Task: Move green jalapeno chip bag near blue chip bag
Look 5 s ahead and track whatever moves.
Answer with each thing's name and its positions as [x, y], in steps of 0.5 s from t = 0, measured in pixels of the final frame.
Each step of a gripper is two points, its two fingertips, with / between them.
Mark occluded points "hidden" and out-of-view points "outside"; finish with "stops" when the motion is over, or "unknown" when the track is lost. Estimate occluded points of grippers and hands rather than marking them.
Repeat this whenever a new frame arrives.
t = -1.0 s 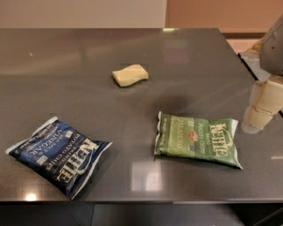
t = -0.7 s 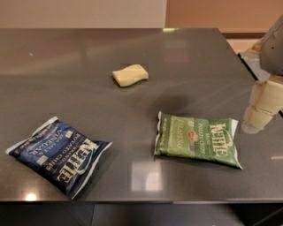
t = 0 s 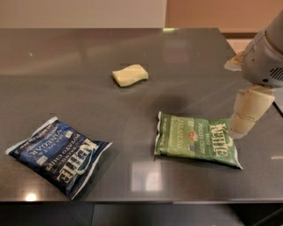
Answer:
green jalapeno chip bag: [197, 139] [197, 139] [197, 139] [197, 139] [197, 139] [197, 138] [196, 138] [195, 136] [192, 134] [181, 132] [161, 130]
robot gripper: [235, 136]/[227, 67] [223, 147]/[213, 82] [215, 158]/[203, 95] [211, 166]/[199, 104] [207, 172]/[195, 109] [205, 171]/[193, 115] [199, 161]/[188, 125] [197, 149]/[191, 134] [195, 142]/[191, 132] [184, 136]/[182, 126] [165, 131]/[164, 121]

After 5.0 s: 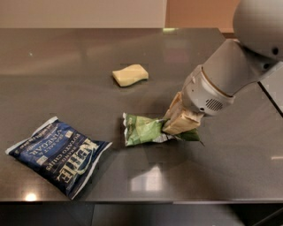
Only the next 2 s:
green jalapeno chip bag: [161, 130] [140, 132] [123, 135] [128, 139] [140, 150]
robot gripper: [165, 131]/[164, 121] [144, 133]/[142, 122] [128, 136]/[126, 124] [129, 142]/[127, 117] [134, 165]/[130, 99]

